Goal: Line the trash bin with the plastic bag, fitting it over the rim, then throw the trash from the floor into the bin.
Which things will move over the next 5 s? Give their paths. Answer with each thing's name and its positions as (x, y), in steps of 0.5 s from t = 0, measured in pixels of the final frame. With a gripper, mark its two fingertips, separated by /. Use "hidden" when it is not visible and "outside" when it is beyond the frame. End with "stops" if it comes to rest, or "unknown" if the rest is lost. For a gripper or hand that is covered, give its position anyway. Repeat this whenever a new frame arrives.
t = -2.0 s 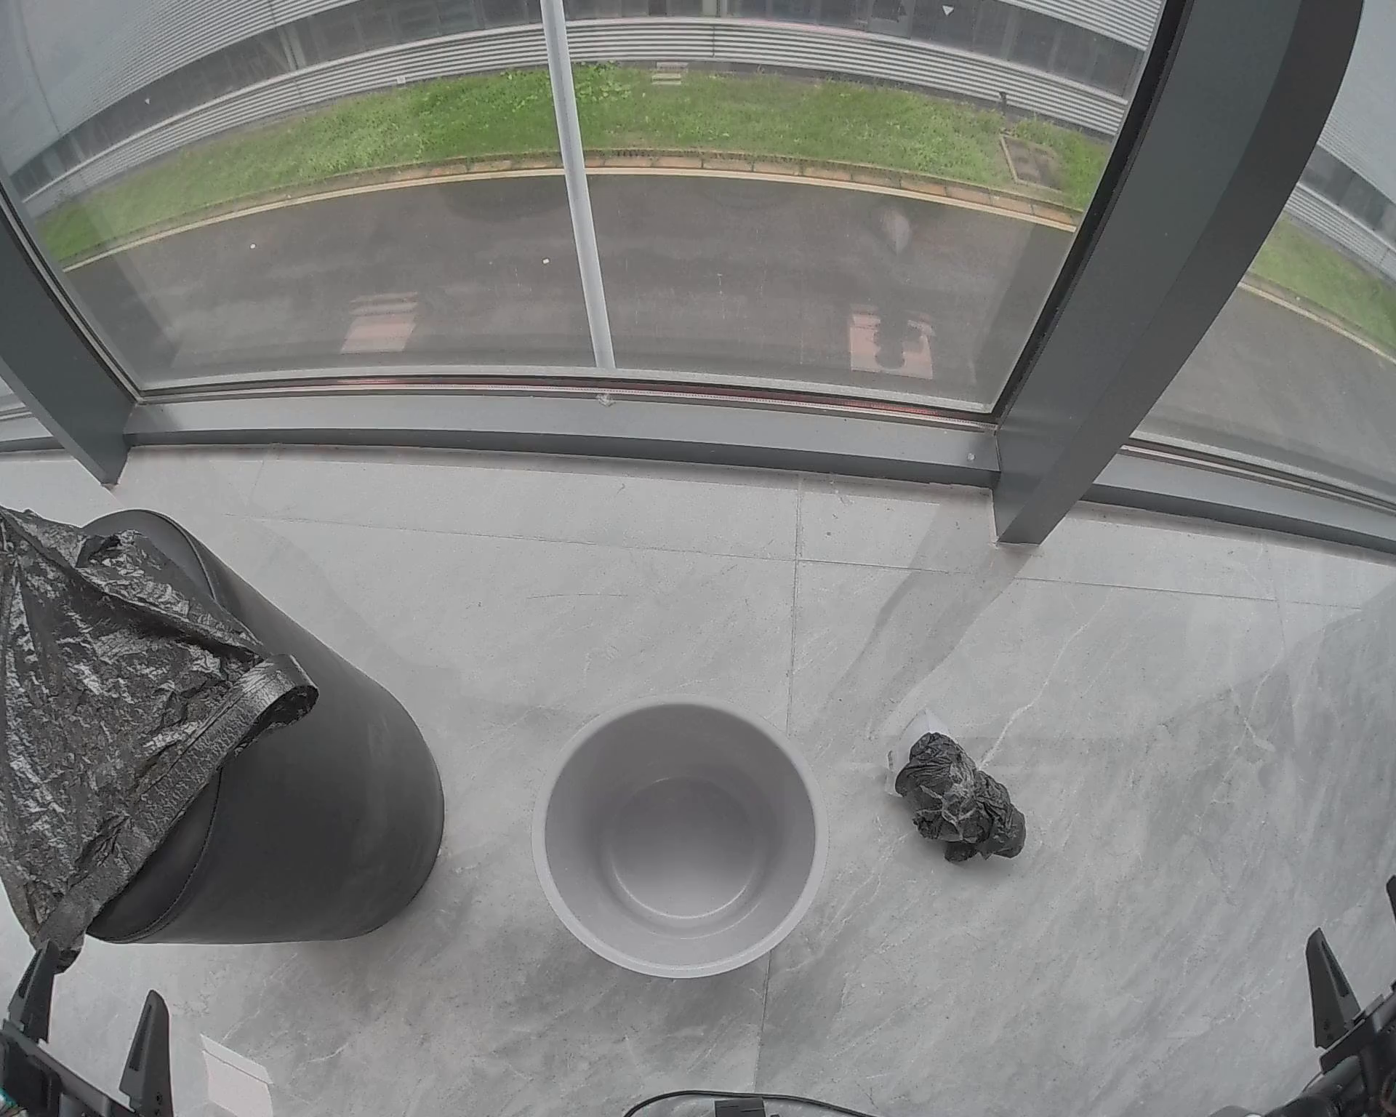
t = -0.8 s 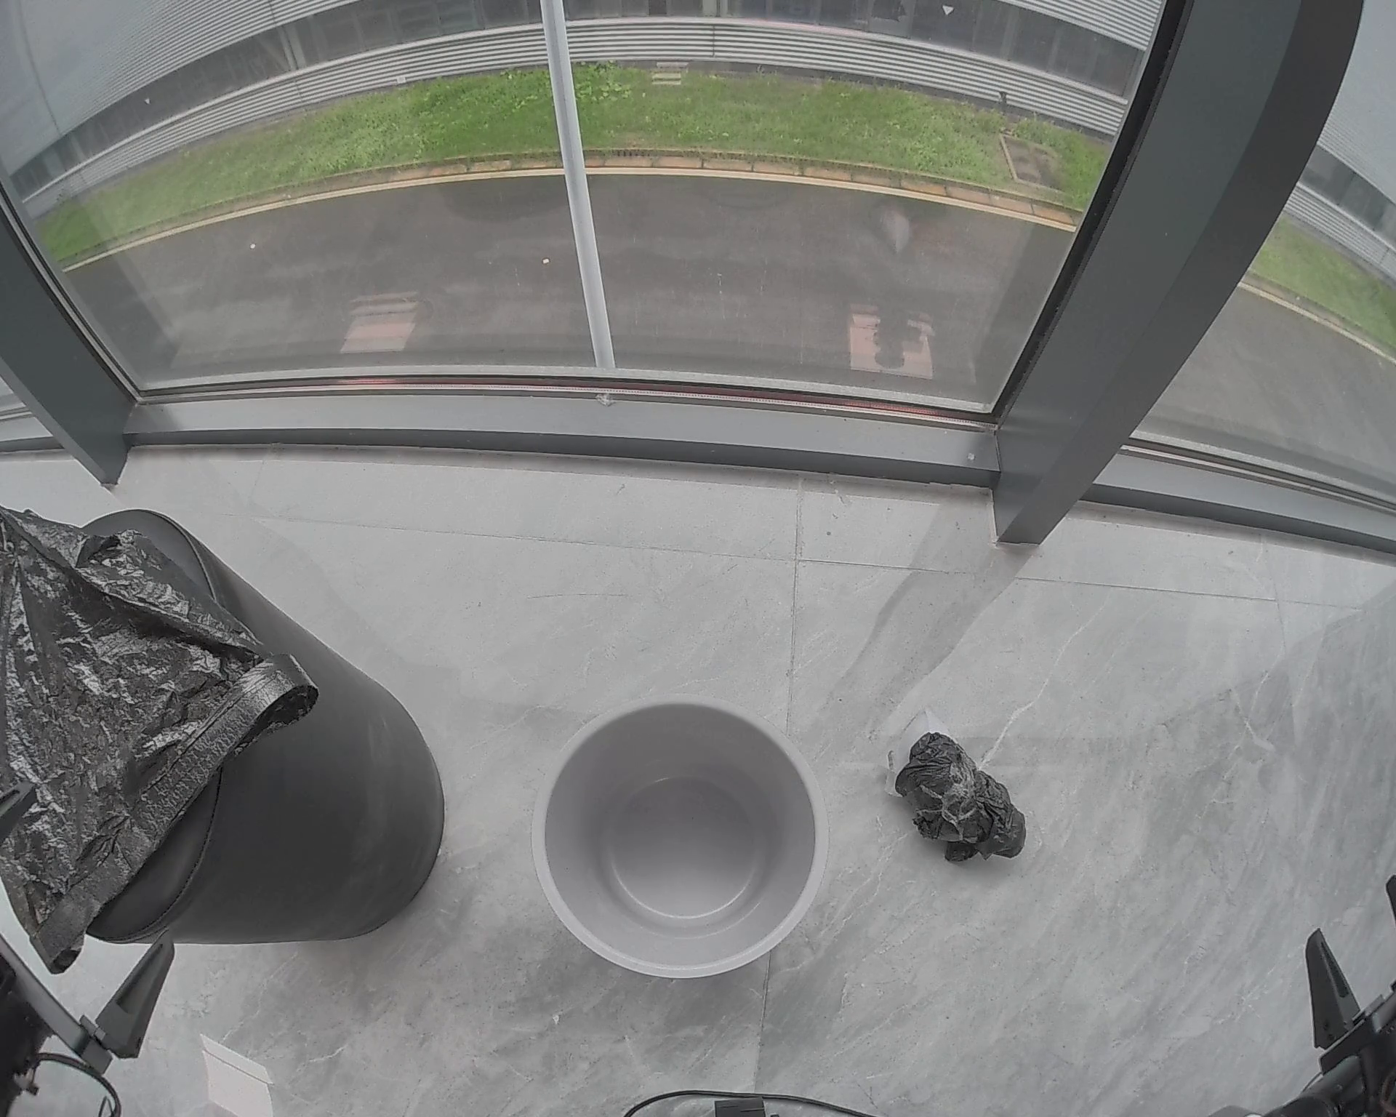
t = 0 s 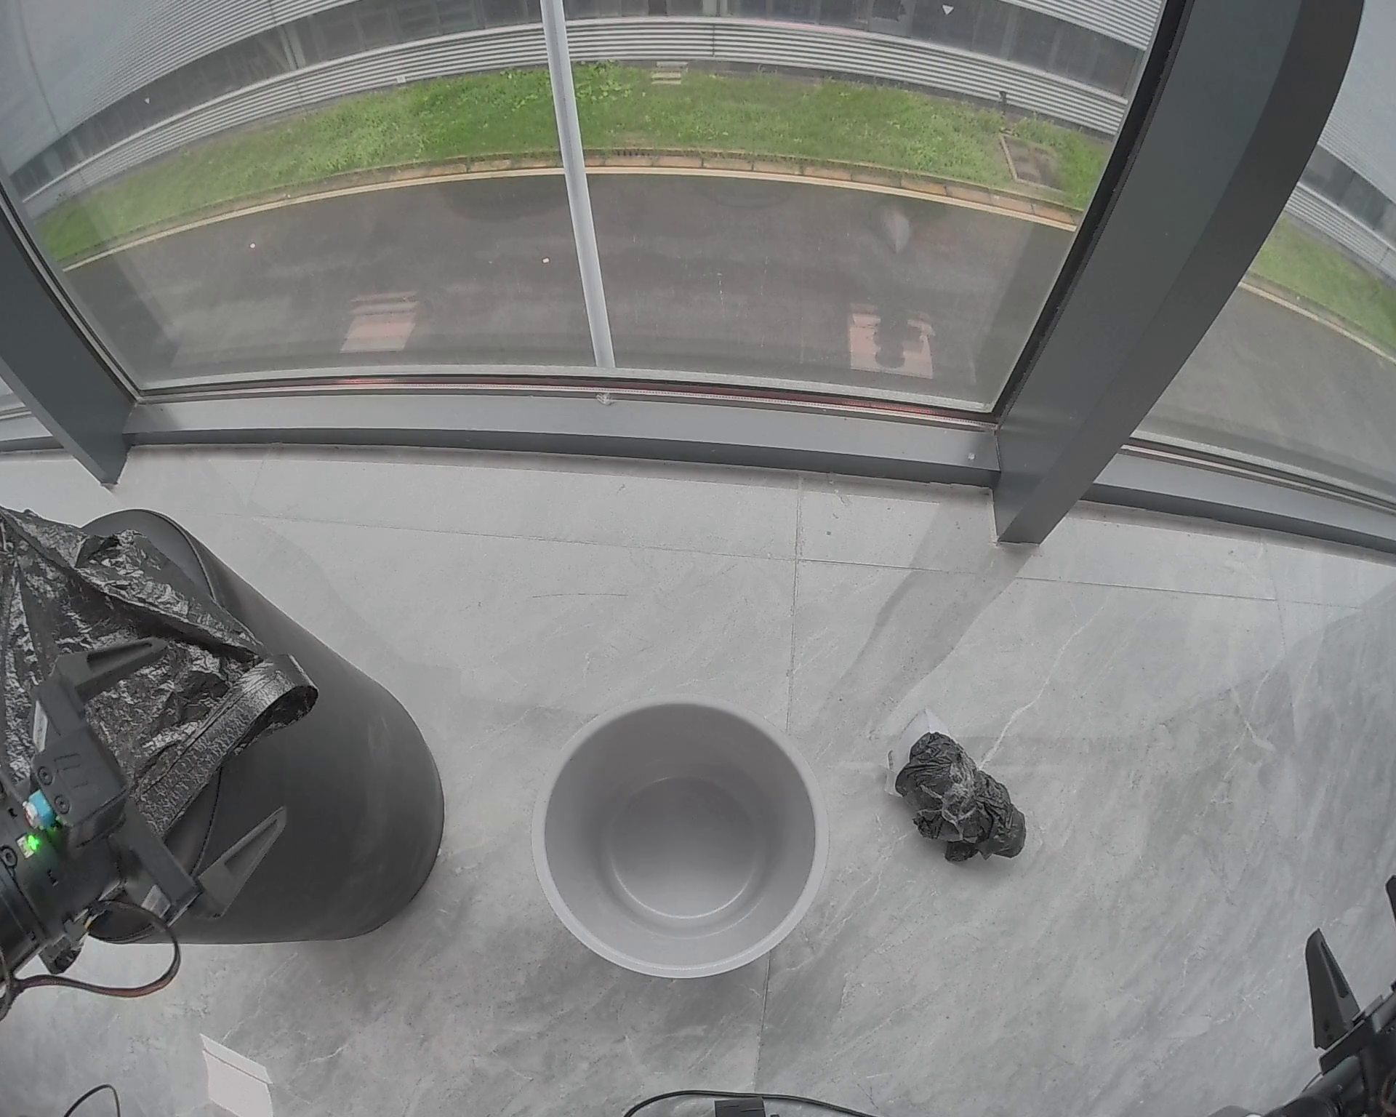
black plastic bag: (113, 702) (113, 702) (113, 702) (113, 702) (113, 702) (113, 702) (101, 713) (98, 701) (119, 663) (210, 643) (299, 613)
robot's left gripper: (176, 659)/(284, 817) (225, 700)/(334, 843) (175, 648)/(293, 771) (178, 624)/(294, 731) (178, 614)/(288, 713) (174, 602)/(285, 699) (225, 641)/(232, 647) (199, 551)/(205, 553) (196, 425)/(201, 421) (286, 441)/(288, 433) (273, 433)/(273, 423)
robot's right gripper: (1320, 933)/(1392, 884) (1320, 933)/(1392, 884) (1320, 933)/(1392, 884) (1320, 933)/(1392, 884) (1320, 933)/(1392, 884) (1320, 933)/(1392, 884) (1320, 933)/(1392, 884) (1320, 933)/(1392, 884) (1319, 934)/(1392, 884) (1317, 936)/(1391, 883) outside

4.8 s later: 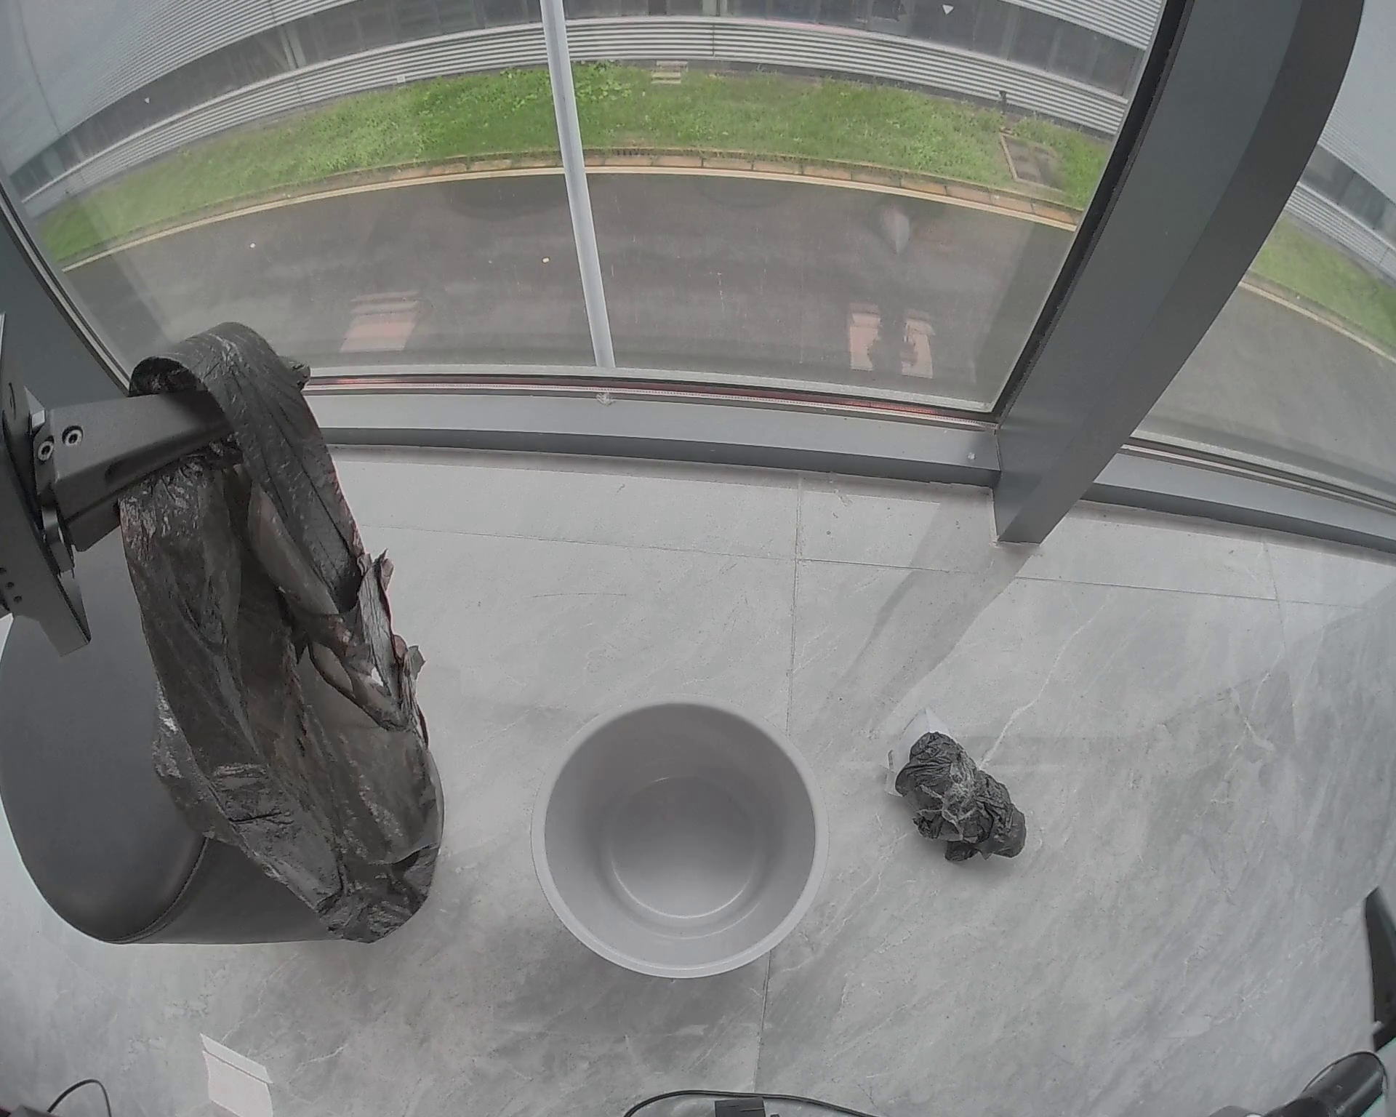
black plastic bag: (279, 633) (329, 583) (398, 513) (481, 431) (493, 420) (488, 428) (470, 432) (455, 421) (469, 450) (547, 598) (636, 722)
robot's left gripper: (263, 428)/(263, 419) (304, 406)/(304, 396) (419, 208)/(421, 194) (536, 134)/(540, 120) (582, 166)/(586, 152) (586, 162)/(590, 147) (544, 164)/(548, 145) (533, 168)/(537, 149) (524, 170)/(527, 151) (503, 298)/(506, 284) (544, 455)/(545, 445)
robot's right gripper: (1373, 894)/outside outside (1247, 390)/(1307, 442) (870, 563)/(1001, 559) (679, 733)/(836, 687) (615, 808)/(772, 751) (578, 746)/(735, 689) (577, 728)/(677, 691) (623, 742)/(630, 739) (684, 861)/(690, 857) (798, 900)/(801, 897)

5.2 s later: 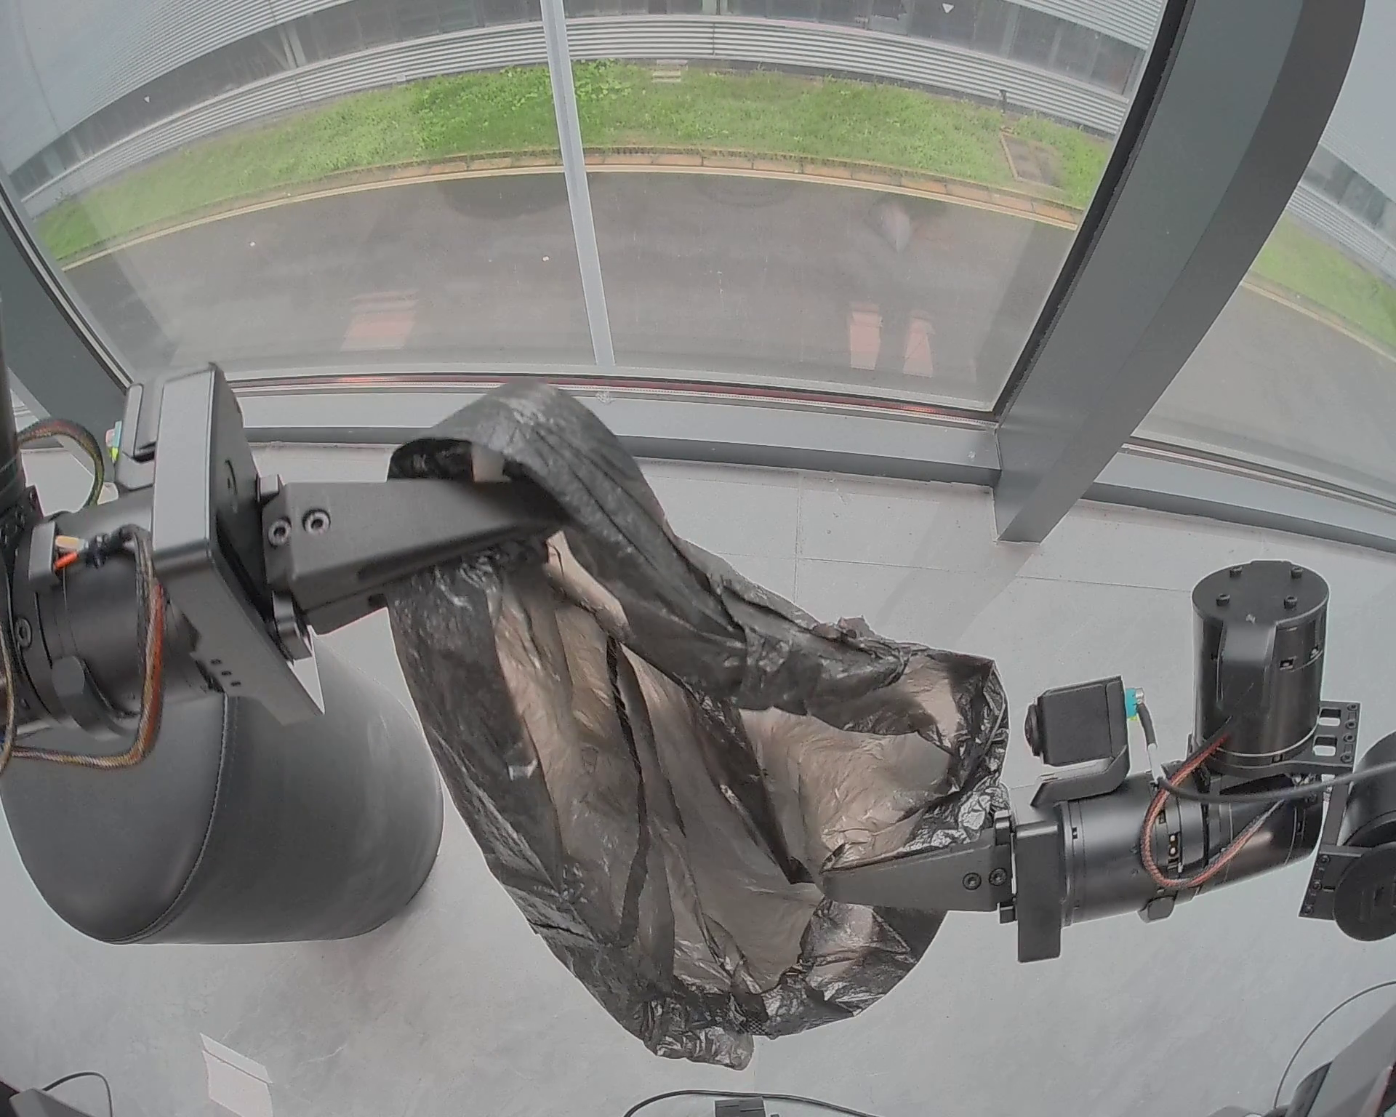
black plastic bag: (670, 742) (702, 827) (724, 864) (720, 852) (715, 841) (711, 829) (698, 836) (683, 816) (682, 813) (681, 809) (696, 849)
robot's left gripper: (558, 536)/(559, 528) (573, 671)/(574, 666) (605, 751)/(608, 747) (627, 743)/(630, 739) (621, 736)/(623, 732) (627, 728)/(629, 724) (601, 729)/(604, 725) (583, 685)/(585, 681) (575, 616)/(577, 612) (578, 687)/(580, 683) (579, 750)/(582, 747)
robot's right gripper: (830, 889)/(832, 887) (858, 957)/(859, 955) (843, 965)/(844, 964) (793, 913)/(794, 912) (771, 917)/(773, 916) (772, 912)/(774, 911) (765, 922)/(767, 921) (756, 904)/(758, 903) (746, 889)/(748, 888) (750, 907)/(752, 906) (768, 930)/(770, 929)

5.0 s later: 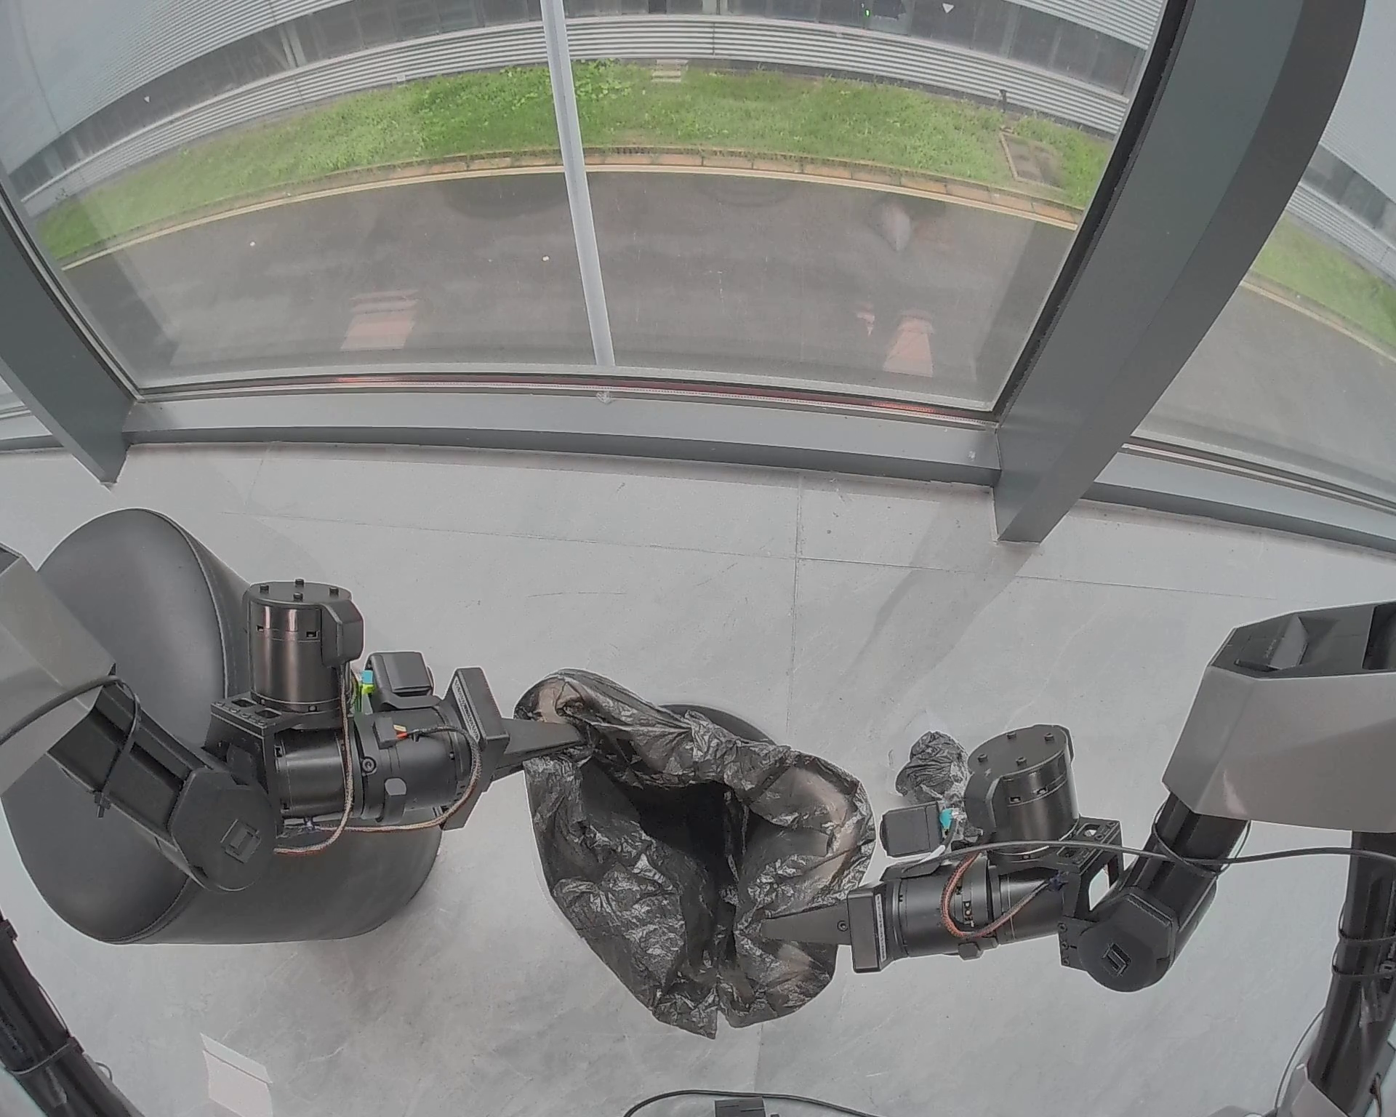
robot's left gripper: (579, 750)/(582, 747) (560, 776)/(563, 772) (566, 796)/(568, 793) (568, 795)/(570, 792) (567, 790)/(570, 787) (568, 791)/(570, 787) (569, 791)/(572, 787) (572, 790)/(574, 787) (572, 789)/(575, 786) (568, 782)/(571, 779) (572, 774)/(575, 771)
robot's right gripper: (768, 930)/(770, 929) (781, 929)/(784, 927) (782, 933)/(786, 932) (750, 943)/(823, 909) (784, 919)/(853, 867) (838, 815)/(913, 787) (815, 798)/(904, 775) (821, 821)/(909, 791) (837, 846)/(920, 802) (803, 797)/(892, 755) (728, 759)/(823, 717)

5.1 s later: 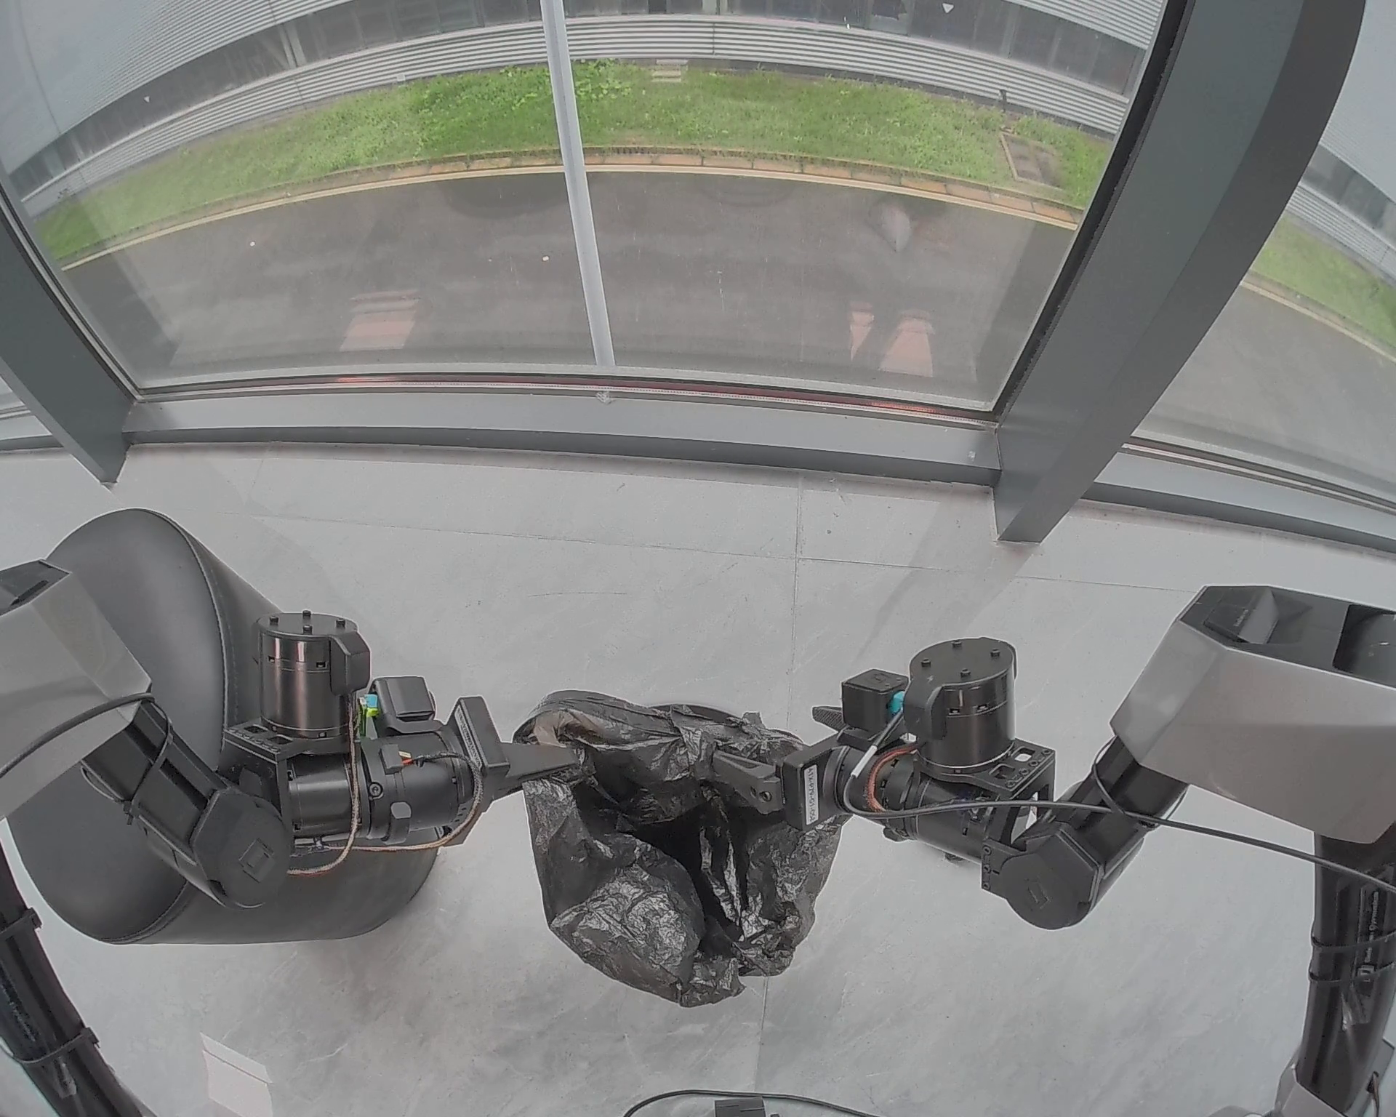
robot's left gripper: (574, 772)/(577, 769) (575, 780)/(578, 777) (574, 798)/(576, 795) (566, 791)/(569, 788) (551, 771)/(554, 768) (541, 764)/(545, 760) (516, 791)/(575, 738) (463, 781)/(540, 738) (475, 816)/(554, 781) (471, 803)/(546, 759) (583, 832)/(674, 799)
robot's right gripper: (722, 761)/(815, 719) (713, 759)/(805, 720) (723, 728)/(814, 695) (711, 693)/(804, 662) (704, 684)/(797, 654) (704, 686)/(796, 656) (704, 685)/(797, 655) (707, 684)/(800, 655) (712, 682)/(804, 654) (720, 678)/(814, 652) (734, 668)/(828, 644)

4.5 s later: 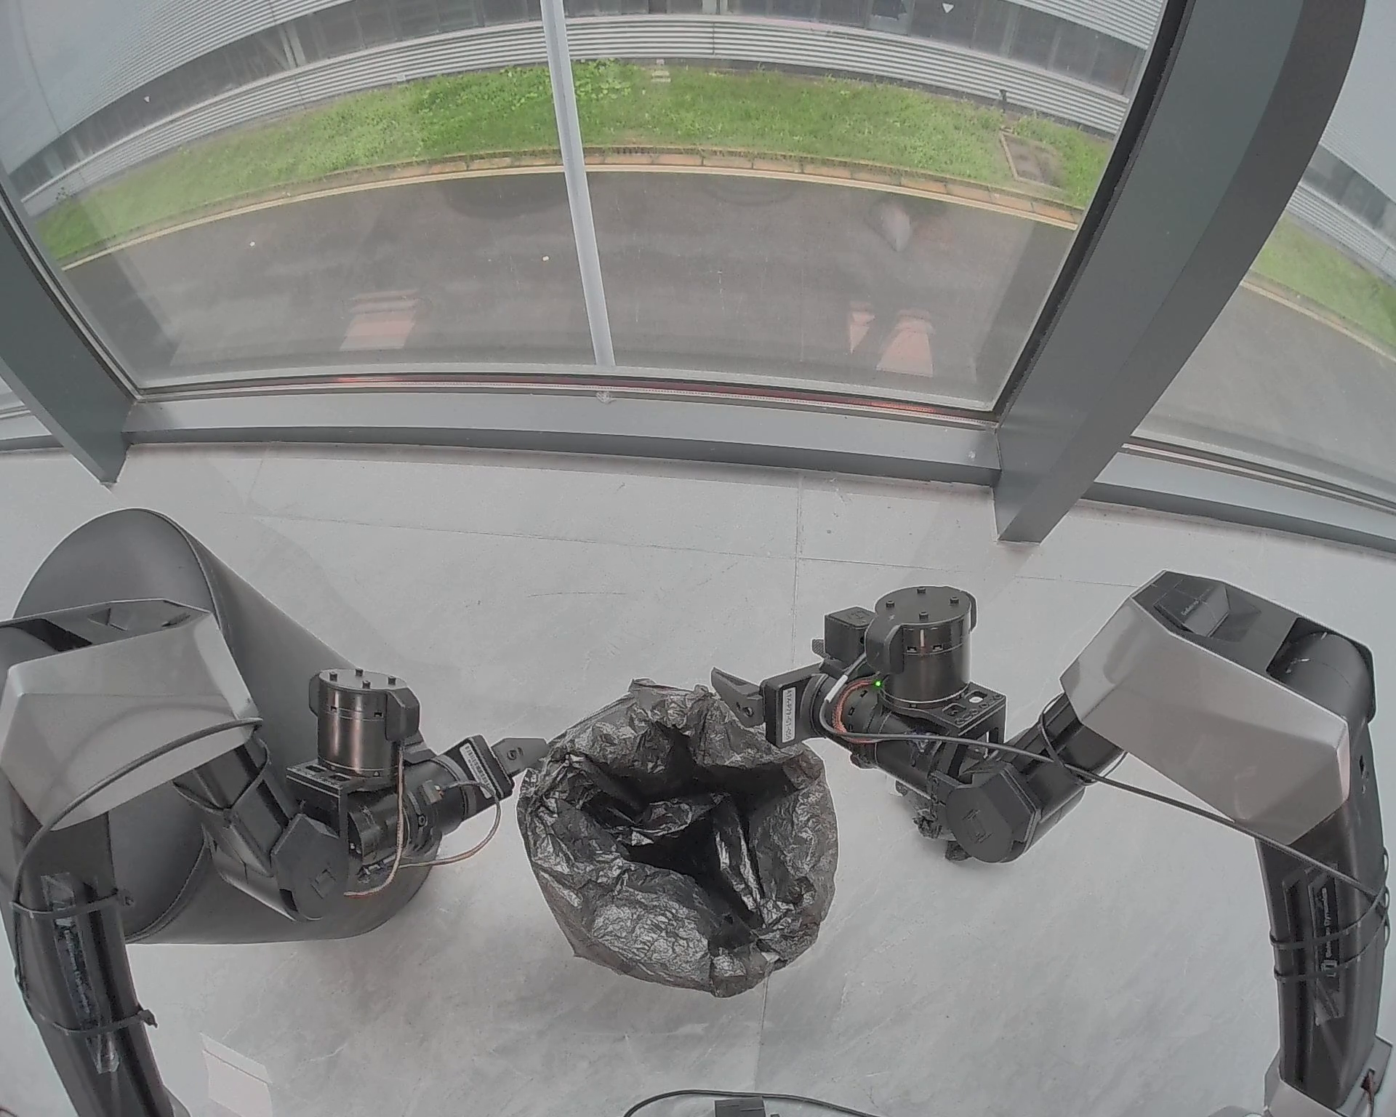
robot's left gripper: (471, 803)/(546, 759) (583, 832)/(674, 799) (675, 933)/(776, 921) (679, 935)/(778, 925) (640, 797)/(746, 773) (424, 622)/(467, 562) (379, 602)/(414, 538) (392, 621)/(430, 558) (398, 632)/(438, 570) stops
robot's right gripper: (720, 678)/(814, 652) (734, 668)/(828, 644) (793, 657)/(883, 640) (816, 668)/(902, 656) (828, 702)/(912, 685) (873, 739)/(954, 696) (900, 710)/(975, 667) (899, 710)/(971, 675) (885, 725)/(957, 697) (882, 736)/(952, 708) (878, 782)/(947, 754)

